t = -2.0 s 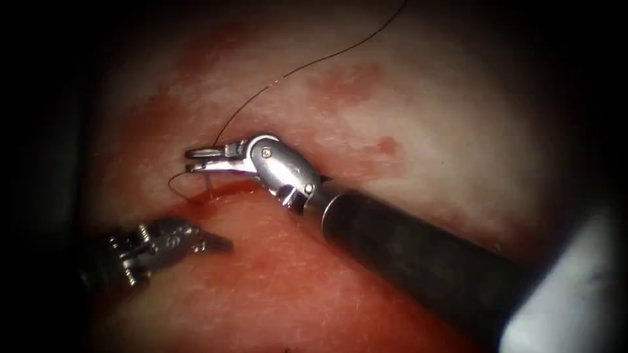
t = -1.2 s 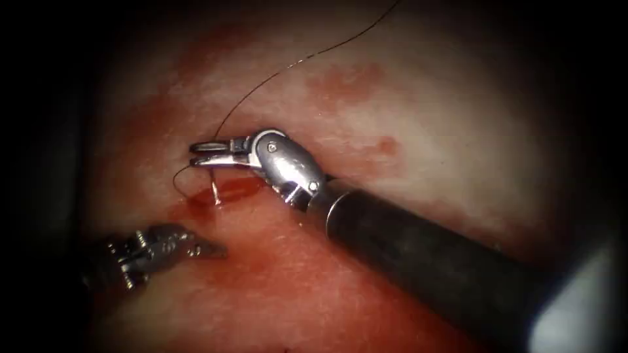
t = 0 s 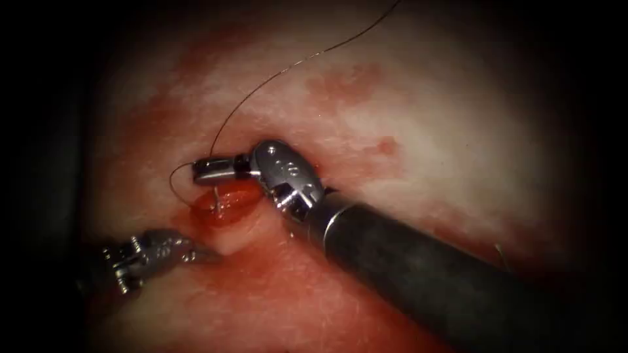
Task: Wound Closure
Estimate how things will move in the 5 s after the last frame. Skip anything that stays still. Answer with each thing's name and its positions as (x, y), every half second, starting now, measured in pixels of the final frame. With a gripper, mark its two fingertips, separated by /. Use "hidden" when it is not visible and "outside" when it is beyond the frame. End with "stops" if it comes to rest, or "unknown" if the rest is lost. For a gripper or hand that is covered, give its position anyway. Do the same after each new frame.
curved suture needle: (216, 196) (220, 206) (221, 212) (222, 218) (223, 226) (224, 233) (225, 229) (225, 212) (224, 203) (228, 207) (231, 226)
black suture thread: (245, 98) (243, 102) (241, 106) (240, 109) (236, 114) (232, 115) (235, 107) (233, 108) (229, 111) (231, 112) (241, 103)
left gripper: (223, 257)/(221, 261) (222, 261)/(219, 265) (221, 263)/(218, 267) (221, 265)/(218, 269) (223, 268)/(220, 272) (221, 258)/(218, 263) (218, 250)/(218, 257) (225, 241)/(227, 265) (234, 223)/(238, 257) (243, 223)/(245, 244) (247, 243)/(246, 255)
right gripper: (193, 165)/(194, 178) (198, 172)/(199, 183) (199, 176)/(200, 190) (203, 180)/(203, 194) (203, 189)/(202, 202) (203, 199)/(202, 212) (209, 195)/(212, 211) (238, 167)/(243, 189) (252, 156)/(256, 181) (250, 163)/(253, 190) (251, 169)/(255, 196)

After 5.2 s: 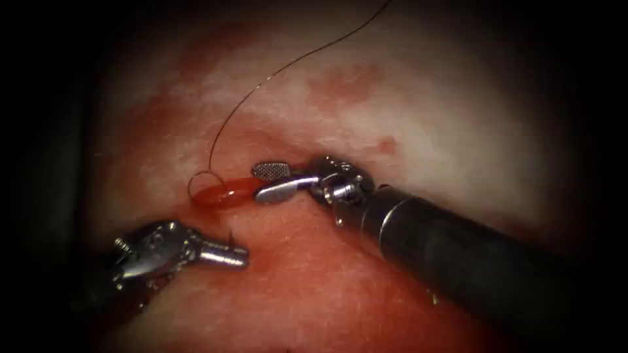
curved suture needle: (231, 237) (226, 269) (196, 227) (188, 228) (179, 229) (171, 229) (154, 194) (139, 182) (128, 173) (124, 170) (122, 168)
black suture thread: (246, 96) (255, 85) (237, 102) (227, 116) (217, 129) (207, 143) (207, 165) (207, 166) stops
left gripper: (248, 253)/(246, 265) (229, 275)/(224, 289) (195, 237)/(193, 256) (186, 243)/(184, 262) (178, 248)/(176, 268) (169, 253)/(167, 274) (161, 216)/(164, 236) (146, 205)/(150, 224) (134, 197)/(138, 216) (129, 194)/(132, 213) (126, 192)/(129, 211)
right gripper: (252, 171)/(256, 197) (252, 181)/(253, 208) (233, 202)/(231, 235) (224, 201)/(222, 236) (216, 201)/(214, 236) (207, 200)/(205, 236) (209, 225)/(209, 233) (213, 210)/(218, 243) (217, 200)/(223, 246) (217, 196)/(221, 240) (212, 210)/(215, 244)

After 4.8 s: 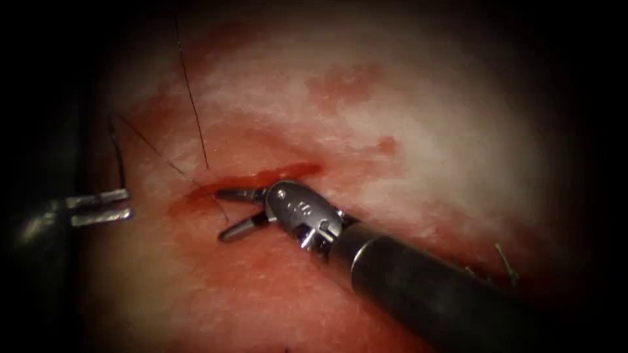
curved suture needle: (123, 169) (120, 167) (111, 176) (86, 164) (80, 156) (86, 152) (90, 149) stops
black suture thread: (207, 167) (210, 175) (215, 190) (215, 190) (218, 200) (224, 215) (227, 220) (227, 220) (226, 218) (223, 240) (228, 236)
left gripper: (128, 193)/(130, 213) (125, 190)/(128, 209) (115, 198)/(118, 218) (88, 183)/(91, 203) (82, 176)/(85, 195) (90, 173)/(93, 191) (94, 171)/(98, 188) stops
right gripper: (215, 194)/(219, 237) (209, 235)/(210, 253) (189, 280)/(189, 289) (210, 229)/(213, 268) (207, 237)/(213, 284) (189, 284)/(197, 327) (203, 266)/(211, 312) (227, 203)/(231, 253) (213, 218)/(213, 227) (192, 316)/(193, 326) (224, 250)/(228, 294)

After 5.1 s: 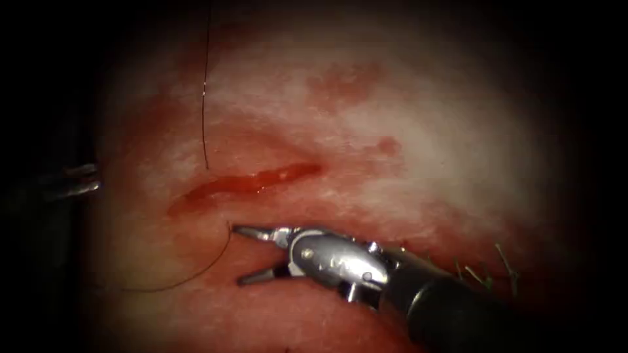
right gripper: (233, 228)/(237, 281) (217, 201)/(220, 251) (214, 270)/(214, 278) (188, 352)/(189, 352) (219, 262)/(226, 319) (234, 203)/(237, 251) (227, 261)/(229, 290) (220, 318)/(221, 329) (224, 322)/(225, 333) (243, 245)/(247, 284) (231, 212)/(237, 258)

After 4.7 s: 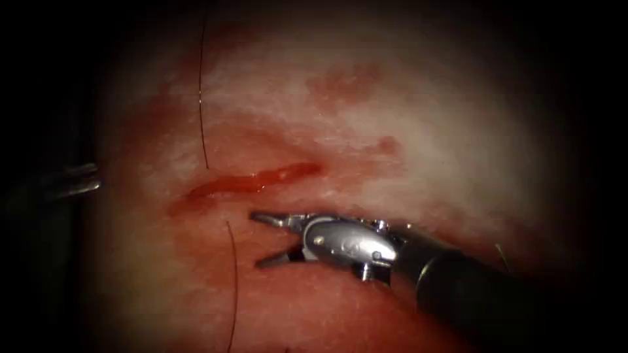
curved suture needle: (94, 145) (94, 145) (101, 140) (105, 132) stops
left gripper: (97, 167)/(100, 183) (97, 167)/(100, 183) (106, 162)/(110, 178) (115, 153)/(119, 169) stops
right gripper: (250, 215)/(256, 265) (219, 210)/(224, 254) (221, 295)/(222, 306) (221, 334)/(223, 345) (250, 247)/(256, 298) (224, 209)/(227, 246) (217, 276)/(218, 285) (228, 324)/(232, 350) (240, 271)/(247, 320) (228, 216)/(232, 255) (216, 251)/(217, 259)

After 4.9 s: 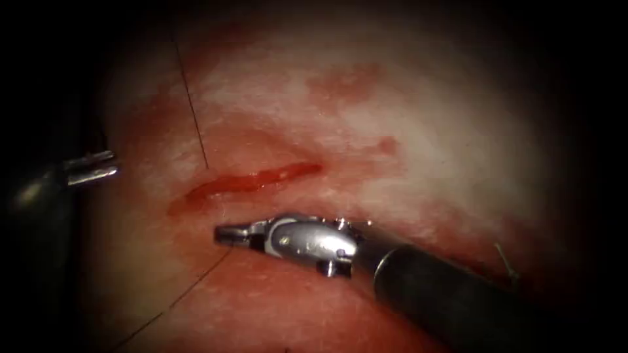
right gripper: (215, 230)/(216, 240) (221, 331)/(222, 334) (228, 308)/(234, 335) (228, 218)/(230, 257) (213, 249)/(213, 258) (222, 316)/(224, 333) (242, 280)/(250, 329) (227, 211)/(231, 259) (224, 270)/(227, 301) (221, 329)/(223, 343) (239, 258)/(243, 307)

